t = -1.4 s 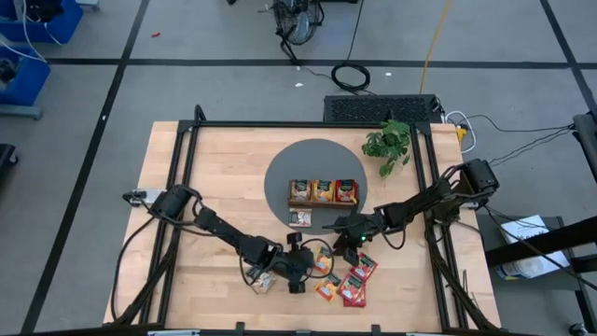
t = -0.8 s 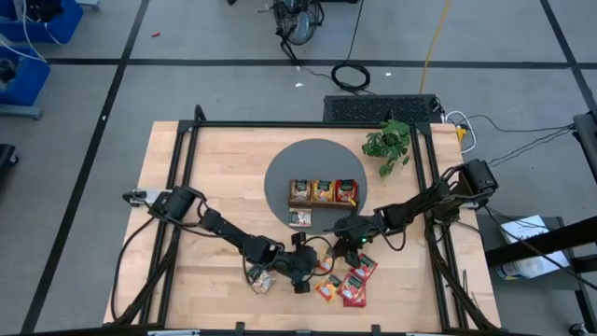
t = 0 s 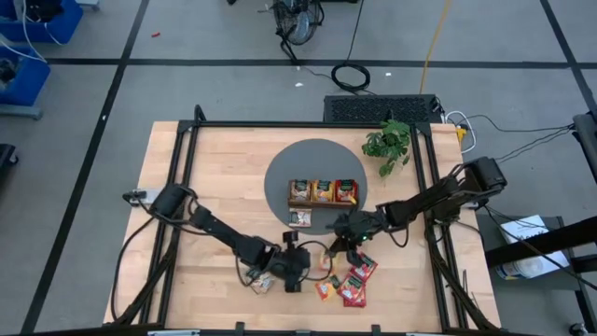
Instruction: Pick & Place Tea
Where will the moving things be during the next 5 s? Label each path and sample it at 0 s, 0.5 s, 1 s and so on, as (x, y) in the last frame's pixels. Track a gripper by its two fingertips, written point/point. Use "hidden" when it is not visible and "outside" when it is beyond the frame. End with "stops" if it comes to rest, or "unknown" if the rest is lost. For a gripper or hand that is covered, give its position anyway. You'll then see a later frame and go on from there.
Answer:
yellow tea bag: (327, 259) (325, 231) (324, 203) hidden hidden hidden hidden (323, 193) (324, 190) (325, 186) (326, 185)
white and green tea bag: (260, 278) (265, 268) (269, 259) (271, 255) (271, 255) (271, 255) (271, 255) (271, 256) (273, 252) (275, 248) (276, 246)
robot's left gripper: (309, 260)/(309, 262) (286, 260)/(286, 263) (281, 258)/(282, 261) (281, 257)/(281, 259) (280, 256)/(280, 258) (265, 257)/(266, 260) (254, 244)/(255, 246) (264, 249)/(264, 252) (261, 256)/(262, 258) (265, 256)/(266, 258) (269, 252)/(270, 254)
robot's right gripper: (328, 251)/(328, 251) (326, 228)/(326, 228) (325, 182)/(325, 182) (321, 188)/(321, 188) (318, 183)/(319, 176) (313, 211)/(312, 201) (305, 244)/(304, 243) (297, 260)/(296, 258) (294, 261)/(293, 256) (291, 251)/(291, 246) (287, 250)/(288, 244)

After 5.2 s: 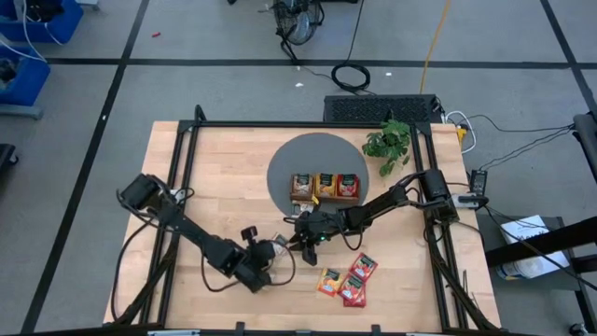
white and green tea bag: (277, 245) (279, 245) (280, 245) (281, 246) (282, 247) (290, 251) (296, 217) (301, 190) stops
robot's left gripper: (271, 250)/(272, 253) (271, 249)/(272, 252) (270, 253)/(271, 255) (271, 253)/(272, 255) (272, 252)/(272, 254) (272, 264)/(273, 266) (269, 269)/(269, 272) stops
robot's right gripper: (287, 248)/(287, 242) (288, 245)/(289, 239) (289, 242)/(290, 236) (291, 244)/(292, 238) (291, 247)/(292, 246) (294, 248)/(294, 248) (298, 201)/(298, 201) (305, 178)/(305, 178) (308, 175)/(308, 175) (304, 178)/(304, 178) (303, 186)/(302, 184)

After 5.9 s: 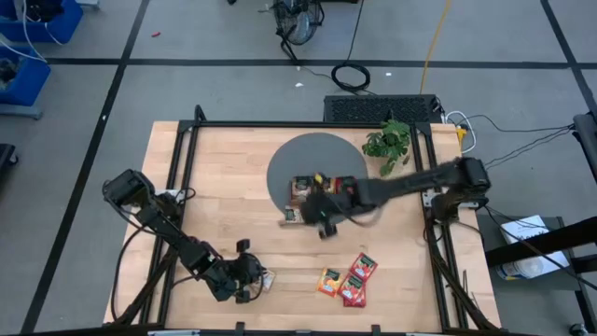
robot's left gripper: (267, 271)/(267, 274) (285, 274)/(285, 277) (316, 283)/(315, 286) (327, 298)/(326, 301) (328, 300)/(327, 302) (332, 302)/(331, 305) (335, 297)/(334, 299) (336, 309)/(335, 312) (338, 308)/(337, 311) (344, 297)/(343, 299) (346, 292)/(345, 295)
robot's right gripper: (306, 210)/(305, 206) (346, 273)/(346, 272) (357, 287)/(357, 286) (365, 298)/(364, 289) (367, 290)/(369, 281) (364, 288)/(366, 279) (363, 287)/(365, 278) (363, 286)/(364, 277) (363, 288)/(365, 279) (362, 288)/(364, 280) (358, 283)/(361, 275)

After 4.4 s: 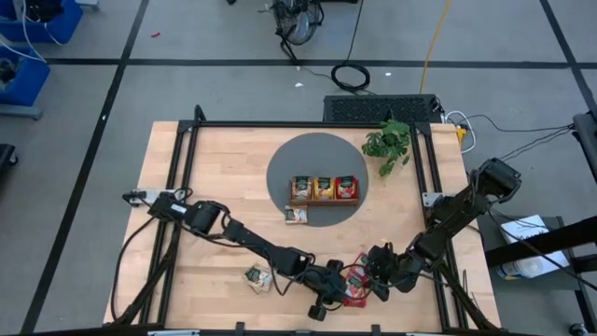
red tea bag: (354, 285) (354, 279) (354, 279) (354, 278) (354, 278) (350, 279) (350, 258) (347, 209) (344, 194) (341, 188) (340, 189)
robot's left gripper: (343, 299)/(343, 302) (345, 293)/(344, 296) (346, 293)/(346, 295) (348, 290)/(347, 293) (348, 290)/(347, 293) (338, 301)/(337, 304) (311, 291)/(310, 294) (309, 274)/(309, 276) (311, 269)/(311, 271) stops
robot's right gripper: (362, 288)/(365, 279) (360, 286)/(363, 278) (357, 280)/(360, 272) (359, 276)/(360, 272) (357, 279)/(357, 278) (355, 281)/(355, 281) (355, 255)/(355, 255) (351, 199)/(351, 199) (351, 184)/(351, 184) (347, 186)/(347, 186) (346, 191)/(347, 186)

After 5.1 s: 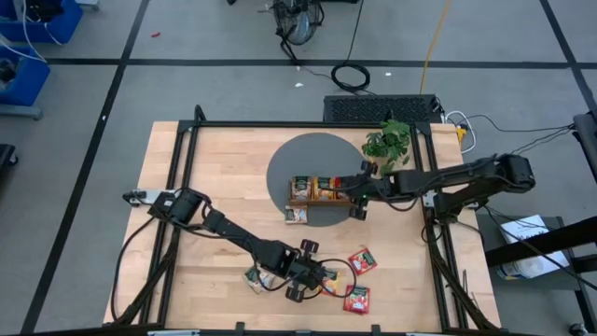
robot's left gripper: (315, 271)/(314, 273) (313, 292)/(312, 295) (319, 296)/(319, 296) (323, 293)/(323, 293) (326, 286)/(326, 287) (324, 286)/(324, 289) (317, 301)/(316, 305) (321, 300)/(321, 301) (319, 279)/(319, 288) (321, 271)/(314, 284) (324, 275)/(319, 282)
robot's right gripper: (346, 191)/(348, 185) (342, 229)/(342, 221) (335, 270)/(334, 262) (335, 274)/(335, 266) (339, 277)/(339, 270) (348, 277)/(349, 269) (345, 290)/(345, 283) (339, 288)/(340, 281) (339, 286)/(339, 279) (338, 284)/(338, 277) (333, 281)/(333, 274)

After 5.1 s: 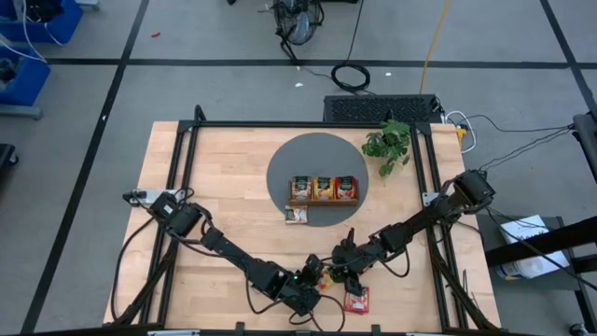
yellow tea bag: (325, 279) (318, 265) (312, 266) (305, 267) (308, 261) (310, 258) (312, 256) (314, 254) (317, 225) (324, 189) (323, 190)
robot's left gripper: (323, 275)/(320, 280) (317, 265)/(317, 265) (301, 269)/(301, 269) (301, 269)/(301, 270) (306, 261)/(305, 262) (307, 258)/(307, 259) (310, 256)/(310, 256) (296, 268)/(296, 269) (254, 239)/(257, 243) (253, 227)/(254, 228) (259, 222)/(259, 224)
robot's right gripper: (332, 282)/(332, 275) (328, 283)/(327, 275) (323, 268)/(321, 259) (318, 262)/(316, 252) (320, 263)/(318, 254) (320, 265)/(318, 256) (318, 259)/(318, 258) (322, 257)/(322, 257) (323, 226)/(323, 226) (332, 182)/(332, 182) (333, 190)/(333, 190)

